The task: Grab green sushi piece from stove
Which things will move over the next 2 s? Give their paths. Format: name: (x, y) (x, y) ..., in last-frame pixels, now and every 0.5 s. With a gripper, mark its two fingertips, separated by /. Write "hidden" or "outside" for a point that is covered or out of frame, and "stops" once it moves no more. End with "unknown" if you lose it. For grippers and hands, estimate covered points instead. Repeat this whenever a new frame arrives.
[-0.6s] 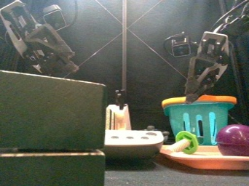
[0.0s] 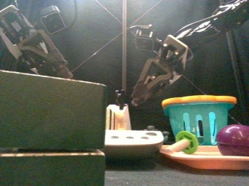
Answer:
right gripper: (133, 104)/(136, 105) (115, 111)/(118, 113) (112, 112)/(115, 113) (108, 117)/(111, 118) (105, 120)/(108, 120)

